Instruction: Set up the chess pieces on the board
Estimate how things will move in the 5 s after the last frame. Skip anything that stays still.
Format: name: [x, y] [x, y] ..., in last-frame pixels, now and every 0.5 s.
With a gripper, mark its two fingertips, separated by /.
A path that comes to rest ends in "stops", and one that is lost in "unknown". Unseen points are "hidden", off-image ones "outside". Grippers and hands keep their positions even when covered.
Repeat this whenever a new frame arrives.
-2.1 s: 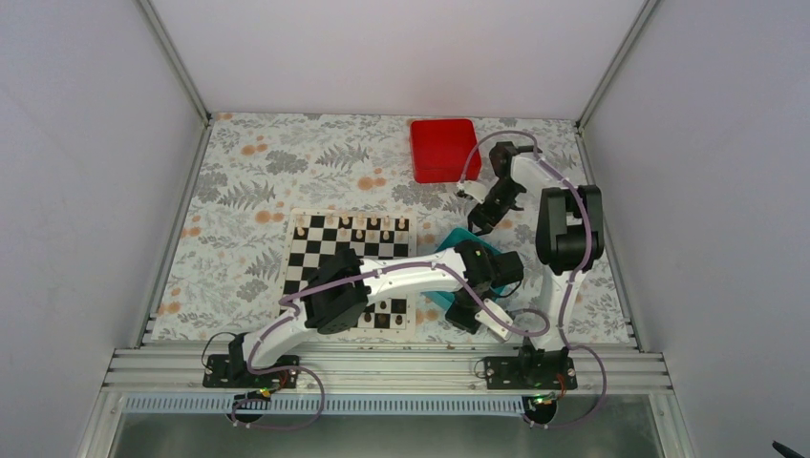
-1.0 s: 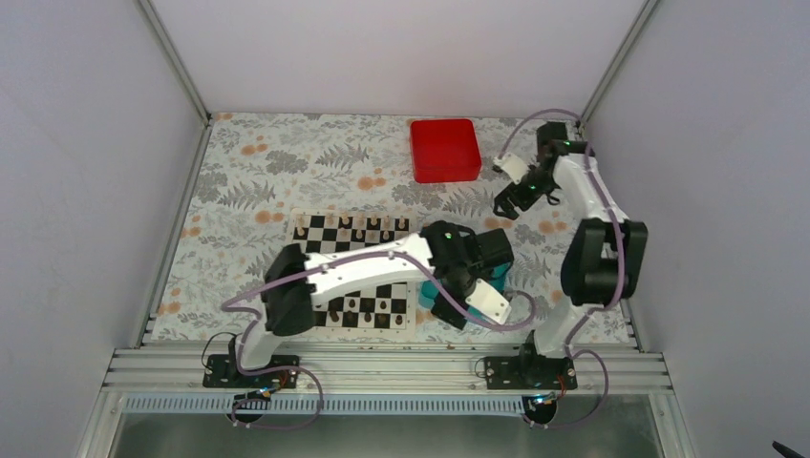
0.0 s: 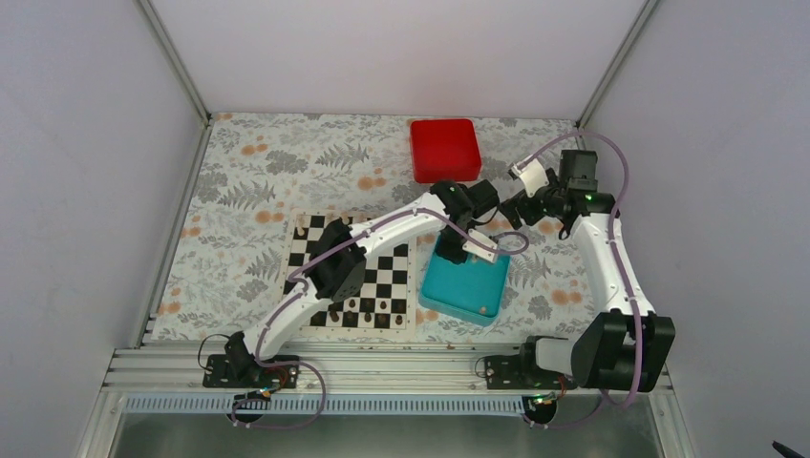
robot's left gripper: [462, 251]/[457, 263] [452, 257]/[448, 267] [454, 258]/[452, 263] [453, 257]/[452, 260] [386, 207]/[386, 210] [318, 205]/[318, 208] [317, 220]/[318, 222] [318, 225]/[318, 228] [317, 228]/[318, 231] stops

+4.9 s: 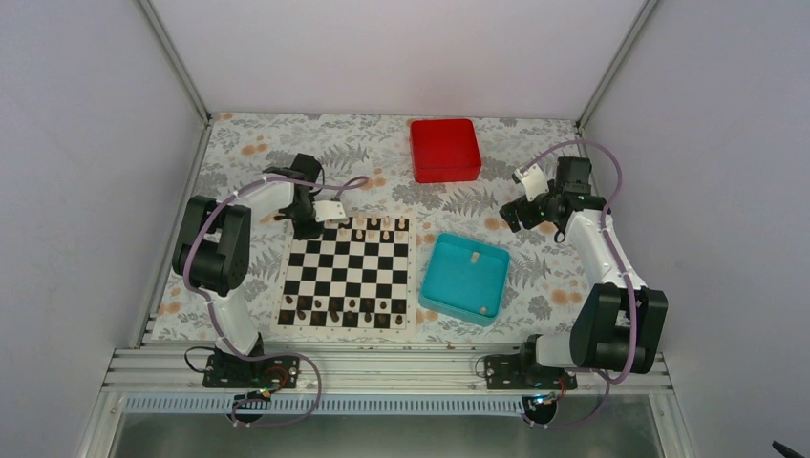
robot's left gripper: [315, 229]/[317, 236] [362, 187]/[362, 201] [453, 236]/[449, 256] [473, 244]/[469, 263] [479, 245]/[475, 263] [477, 253]/[473, 267] [480, 257]/[477, 267] [481, 261]/[480, 264] [432, 233]/[431, 236] [305, 196]/[307, 199] [310, 209]/[311, 212]

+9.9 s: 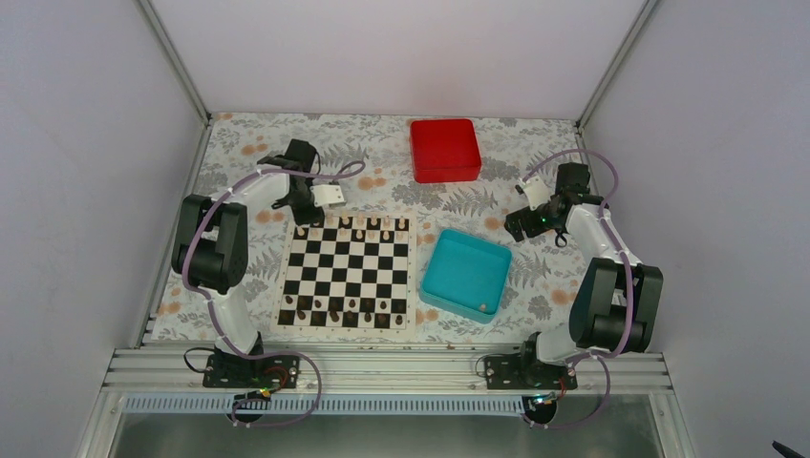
teal square tray: [466, 276] [466, 276] [466, 276] [466, 276] [469, 276] [482, 263] [490, 258] [489, 255] [489, 254] [489, 254] [483, 250]
light wooden chess pawn: [483, 306] [483, 306] [483, 306] [483, 306] [487, 304] [504, 286] [516, 276] [516, 272] [515, 271] [515, 271] hidden
robot's left gripper: [316, 210]/[319, 221] [353, 150]/[356, 165] [414, 213]/[414, 213] [425, 219]/[425, 219] [430, 241]/[430, 241] [439, 271]/[439, 271] [454, 293]/[454, 293] [469, 311]/[469, 311] [443, 317]/[443, 317] [449, 306]/[449, 306] [472, 298]/[472, 298]
robot's right gripper: [506, 227]/[538, 213] [511, 234]/[543, 219] [521, 256]/[527, 252] [509, 265]/[528, 253] [509, 254]/[527, 243] [510, 232]/[527, 221] [489, 224]/[504, 213] [483, 219]/[499, 207] [510, 218]/[530, 207] [521, 221]/[523, 220] [504, 219]/[505, 218]

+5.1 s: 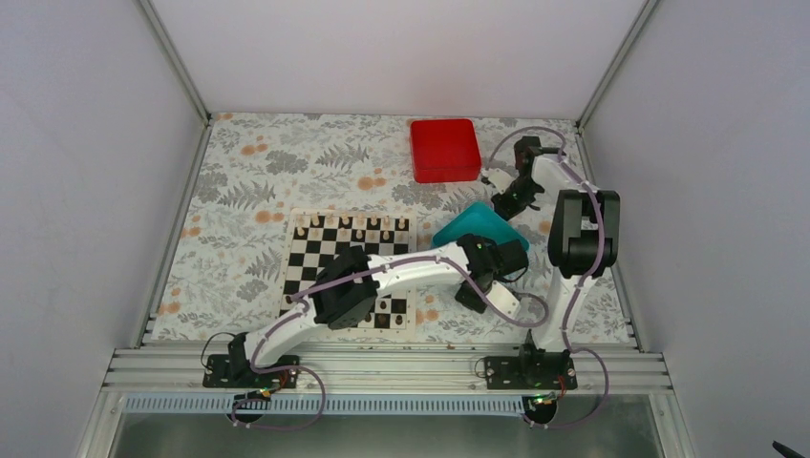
teal square tray: [481, 248] [470, 253] [471, 253] [470, 254] [468, 256] [467, 257] [467, 253] [479, 265] stops
robot's left gripper: [481, 302]/[481, 302] [493, 311]/[493, 311] [465, 305]/[465, 305] [442, 232]/[441, 233] [446, 200]/[443, 216] [436, 204]/[433, 219] [433, 218]/[430, 230] [439, 247]/[435, 259] [435, 214]/[428, 242] [362, 124]/[370, 166] [454, 168]/[452, 213]
robot's right gripper: [496, 217]/[497, 217] [486, 223]/[487, 222] [491, 220]/[492, 219] [511, 224]/[519, 218] [512, 252]/[516, 250] [515, 251]/[518, 249] [516, 238]/[518, 237] [514, 230]/[515, 229] [515, 226]/[530, 217] [504, 252]/[518, 242] [513, 231]/[547, 213]

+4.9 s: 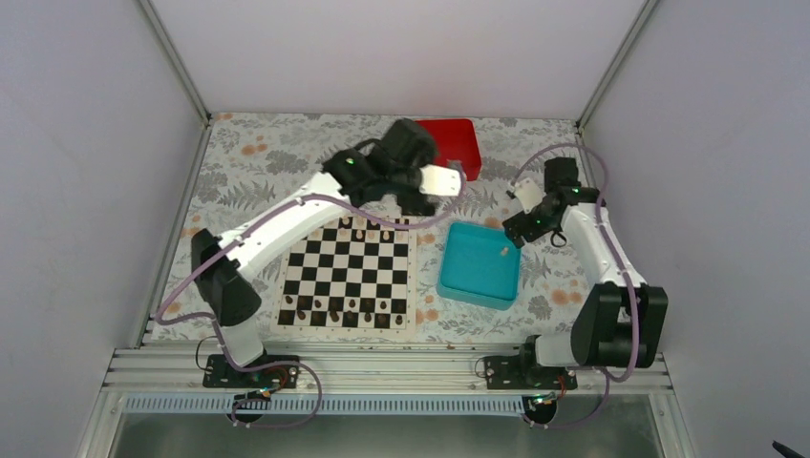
robot's left gripper: [435, 156]/[435, 201] [512, 203]/[506, 238] [508, 244]/[502, 264] [508, 246]/[503, 266] [510, 245]/[505, 263] [509, 250]/[504, 268] [507, 257]/[505, 264] [496, 258]/[496, 262] [421, 209]/[420, 214] [333, 219]/[334, 222] [330, 225]/[331, 228]
robot's right gripper: [507, 235]/[539, 217] [546, 223]/[585, 215] [548, 226]/[586, 220] [545, 225]/[582, 218] stops

